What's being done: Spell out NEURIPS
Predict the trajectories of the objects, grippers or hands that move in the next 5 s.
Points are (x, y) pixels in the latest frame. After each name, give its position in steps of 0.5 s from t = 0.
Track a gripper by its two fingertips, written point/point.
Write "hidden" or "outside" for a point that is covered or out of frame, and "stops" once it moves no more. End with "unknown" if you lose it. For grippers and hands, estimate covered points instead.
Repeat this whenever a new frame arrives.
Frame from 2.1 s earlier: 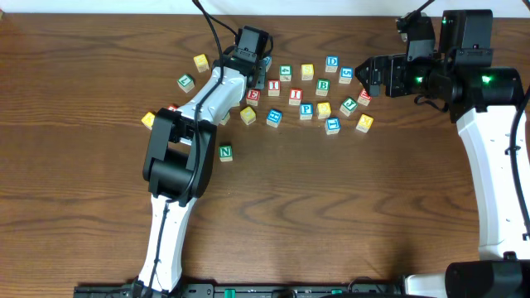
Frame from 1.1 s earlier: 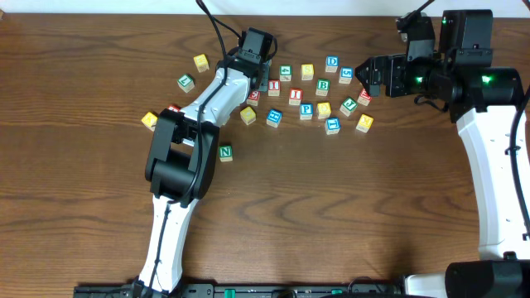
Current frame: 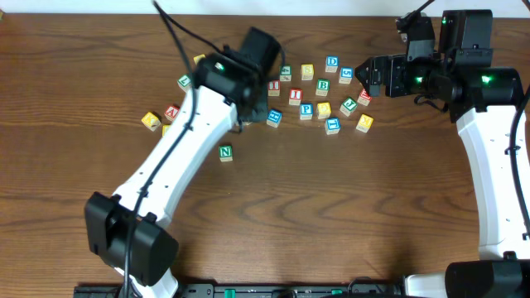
robot's left gripper: (234, 110)/(245, 110) (236, 145)/(246, 144) (237, 147)/(247, 146) (237, 147)/(247, 146) (238, 147)/(247, 146) (237, 146)/(247, 145) (237, 147)/(247, 145) (238, 146)/(248, 145) (248, 148)/(258, 147) (243, 148)/(263, 147) (238, 76)/(263, 77)

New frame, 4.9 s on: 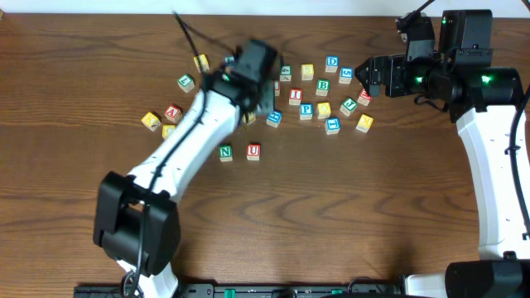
robot's left gripper: (241, 95)/(264, 95) (235, 70)/(260, 73) (239, 74)/(262, 80) (240, 88)/(261, 94) (245, 91)/(258, 95) (246, 93)/(258, 97) (248, 94)/(258, 96) (245, 71)/(255, 73) (221, 109)/(233, 109) (233, 144)/(244, 143) (234, 144)/(245, 143)

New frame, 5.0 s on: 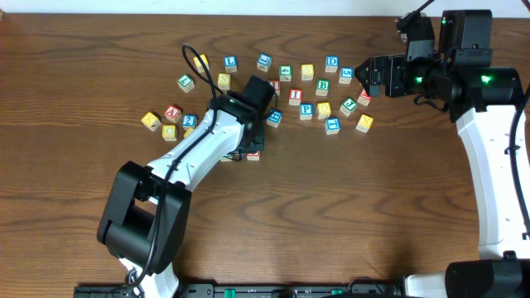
robot's left gripper: (234, 144)/(245, 143) (235, 145)/(245, 145) (235, 145)/(245, 144) (234, 145)/(245, 145) (232, 146)/(242, 146) (232, 146)/(243, 146) (232, 149)/(243, 149) (231, 150)/(246, 149) (233, 135)/(249, 134) (220, 114)/(237, 113) (220, 96)/(238, 95)

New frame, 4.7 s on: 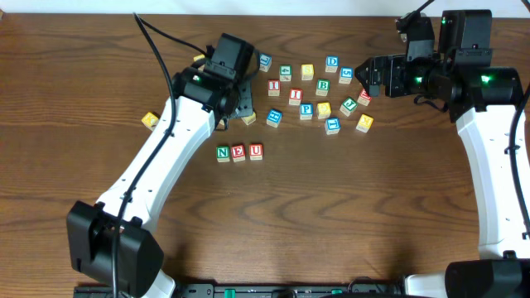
robot's left gripper: (221, 101)/(238, 100) (220, 94)/(238, 93) (220, 98)/(236, 96) (224, 102)/(238, 100) (212, 110)/(226, 109) (200, 114)/(215, 111) (197, 119)/(211, 117) (188, 128)/(203, 126) (185, 143)/(198, 141) (189, 145)/(200, 143) (189, 140)/(196, 138)

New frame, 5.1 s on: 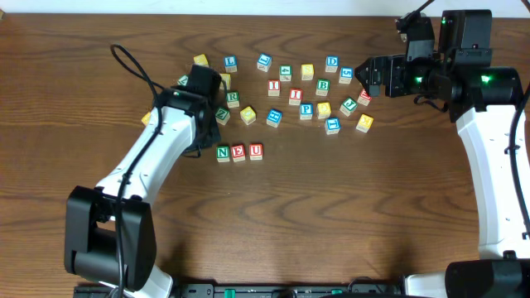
green N block: (223, 154) (223, 154) (223, 154) (223, 154) (225, 154) (226, 154) (227, 154) (227, 154) (234, 153) stops
red E block: (238, 152) (238, 152) (238, 152) (238, 152) (239, 152) (239, 153) (239, 153) (240, 153) (247, 152) stops
robot's left gripper: (190, 143)/(197, 141) (198, 143)/(200, 142) (201, 147)/(202, 147) (206, 148)/(207, 147) (213, 147)/(214, 147) (215, 146)/(216, 146) (215, 148)/(217, 147) (216, 150)/(217, 150) (224, 149)/(225, 149) (225, 146)/(227, 146) (225, 142)/(227, 142)

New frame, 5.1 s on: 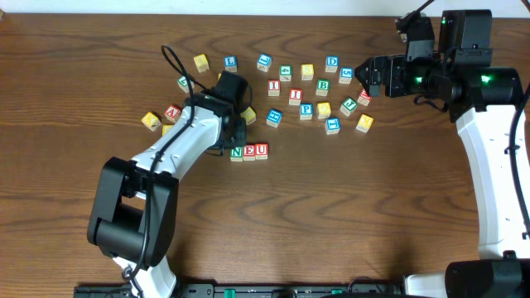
robot's left gripper: (226, 139)/(227, 139) (239, 131)/(240, 131) (264, 132)/(266, 132) (275, 138)/(277, 138) (275, 138)/(276, 138) (273, 144)/(275, 144) (272, 145)/(274, 145) (269, 147)/(270, 147) (265, 149)/(266, 149) (263, 151)/(264, 151) (260, 155)/(261, 154)

